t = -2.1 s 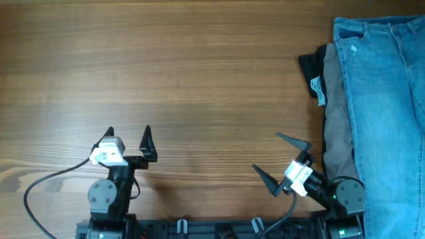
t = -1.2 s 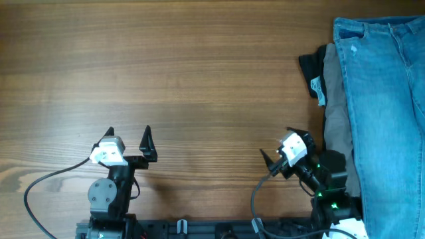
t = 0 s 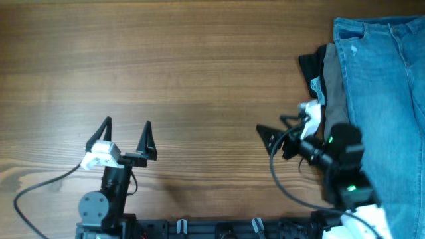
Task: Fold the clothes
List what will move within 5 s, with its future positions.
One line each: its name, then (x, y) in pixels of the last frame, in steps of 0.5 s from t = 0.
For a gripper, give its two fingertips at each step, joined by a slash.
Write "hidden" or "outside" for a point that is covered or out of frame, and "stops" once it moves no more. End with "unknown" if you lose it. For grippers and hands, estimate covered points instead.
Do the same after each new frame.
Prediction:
light blue jeans: (388, 120) (388, 120) (388, 120) (388, 120) (388, 120) (398, 110) (290, 136) (240, 143) (210, 147) (210, 147) (174, 132)
robot's left gripper: (109, 117)/(146, 121) (100, 102)/(139, 96) (117, 84)/(153, 77) (120, 87)/(155, 81) (120, 88)/(155, 81) (116, 87)/(152, 80) (55, 70)/(99, 56) (41, 72)/(88, 58) (112, 68)/(113, 68) (129, 79)/(129, 79) (66, 79)/(66, 79)
robot's right gripper: (259, 124)/(283, 115) (274, 83)/(304, 79) (336, 54)/(356, 65) (345, 60)/(358, 67) (348, 72)/(349, 72) (381, 34)/(382, 35) (193, 64)/(198, 60) (193, 78)/(226, 64) (264, 55)/(303, 55) (272, 59)/(309, 67) (260, 76)/(294, 82)

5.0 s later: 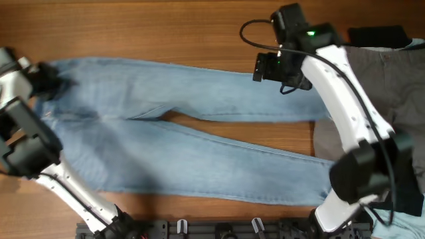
light blue jeans: (171, 131) (161, 135) (157, 133) (155, 129) (155, 126) (155, 115) (155, 115) (153, 111) stops
robot's left gripper: (61, 81)/(61, 81) (19, 73)/(20, 70) (59, 54)/(88, 38) (96, 75)/(96, 75) (107, 61)/(107, 61) (93, 32)/(98, 27) (65, 55)/(71, 50) (19, 102)/(24, 95) (0, 134)/(4, 126) outside (7, 150)/(13, 133)
robot's right gripper: (259, 77)/(293, 83) (267, 78)/(272, 79) (257, 53)/(258, 54) (258, 39)/(268, 42) (272, 56)/(294, 63) (271, 120)/(291, 127) (270, 139)/(270, 139) (272, 107)/(282, 112) (283, 109)/(301, 120) (282, 142)/(303, 158) (297, 152)/(308, 164)

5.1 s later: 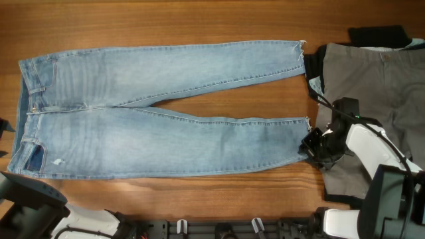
robot's right gripper: (300, 152)/(306, 160) (306, 159)/(306, 159) (305, 124)/(305, 124) (303, 117)/(313, 129) (310, 114)/(317, 124) (300, 121)/(310, 135) (295, 123)/(305, 134) (299, 124)/(299, 124) (294, 121)/(302, 132) (300, 111)/(303, 115) (302, 108)/(308, 116)

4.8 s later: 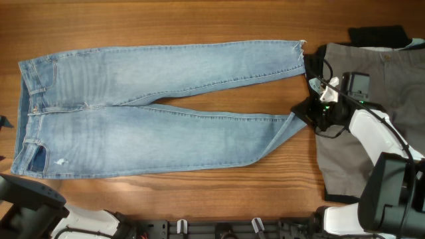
robot's left gripper: (3, 155)/(11, 128) (3, 155)/(11, 127) (3, 155)/(11, 127) (3, 155)/(11, 127) (21, 165)/(28, 137) (27, 181)/(29, 164) (29, 178)/(30, 165) (31, 178)/(31, 177) (32, 130)/(32, 128) (37, 142)/(57, 115) (40, 123)/(41, 122)
robot's right gripper: (293, 109)/(294, 111) (317, 129)/(320, 133) (299, 149)/(311, 161) (294, 156)/(294, 156) (294, 129)/(294, 129) (292, 130)/(292, 131) stops

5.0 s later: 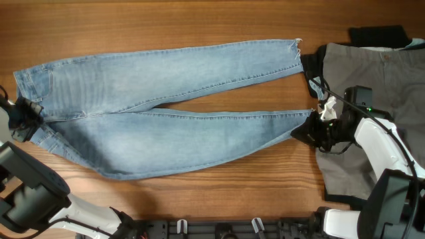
light blue jeans: (151, 108) (153, 105) (166, 101) (161, 102) (150, 104) (146, 105) (143, 106) (143, 106) (143, 106) (142, 106) (183, 94)
robot's left gripper: (40, 123)/(41, 122) (34, 134)/(34, 133) outside outside outside outside outside outside/(6, 138) (28, 140)/(41, 120) (53, 123)/(68, 107) (51, 120)/(65, 105)
robot's right gripper: (292, 134)/(293, 134) (303, 129)/(303, 129) (338, 97)/(339, 97) (339, 74)/(339, 74) (299, 50)/(299, 50) (278, 46)/(278, 46) (265, 25)/(288, 37) (275, 48)/(301, 54) (271, 41)/(296, 44) (265, 60)/(266, 60) (306, 42)/(306, 42)

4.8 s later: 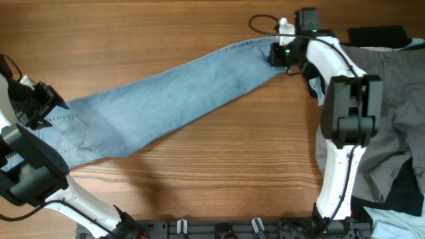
light blue jeans: (144, 106) (241, 78) (214, 88) (193, 97) stops
robot's left gripper: (53, 123)/(68, 108) (22, 96)/(38, 78) (9, 94)/(29, 72) (11, 97)/(32, 75) (13, 99)/(34, 76) (54, 98)/(60, 91) (54, 102)/(76, 81) (80, 90)/(103, 75) (124, 80)/(124, 80) (165, 107)/(166, 107) (167, 112)/(167, 111)
robot's right gripper: (273, 59)/(273, 59) (354, 5)/(355, 5) (204, 41)/(204, 41) (138, 108)/(142, 106) (177, 74)/(187, 69) (163, 96)/(163, 95) (140, 136)/(140, 136) (233, 47)/(260, 48) (267, 73)/(283, 76) (254, 77)/(274, 77) (253, 81)/(272, 82)

